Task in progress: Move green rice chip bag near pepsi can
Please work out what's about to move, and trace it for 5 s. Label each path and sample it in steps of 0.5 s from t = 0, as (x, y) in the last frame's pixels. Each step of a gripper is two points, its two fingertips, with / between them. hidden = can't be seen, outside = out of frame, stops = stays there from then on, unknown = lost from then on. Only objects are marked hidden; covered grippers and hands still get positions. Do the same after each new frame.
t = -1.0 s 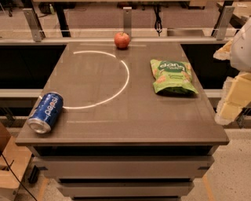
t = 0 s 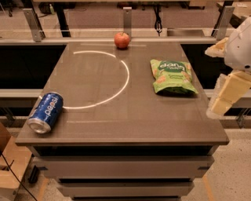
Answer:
green rice chip bag: (173, 77) (173, 77) (173, 77) (173, 77) (173, 77) (173, 77) (173, 77) (172, 77) (169, 76) (156, 76) (144, 76)
robot gripper: (211, 115)/(206, 53) (206, 109)/(205, 49) (198, 103)/(200, 47) (188, 96)/(194, 45) (181, 95)/(191, 50) (175, 96)/(188, 58) (171, 100)/(184, 66) (169, 94)/(179, 67) (166, 86)/(172, 69) (155, 81)/(158, 68) (144, 75)/(145, 67)

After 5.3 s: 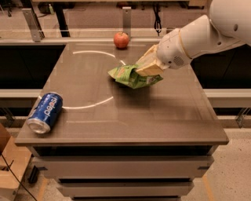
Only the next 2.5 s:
green rice chip bag: (135, 76) (125, 81) (107, 90) (94, 96) (87, 100) (86, 102)
robot gripper: (137, 72)/(136, 66) (127, 76)/(126, 70) (111, 86)/(109, 79) (99, 93)/(97, 87) (92, 99)/(90, 91) (91, 114)/(91, 81)

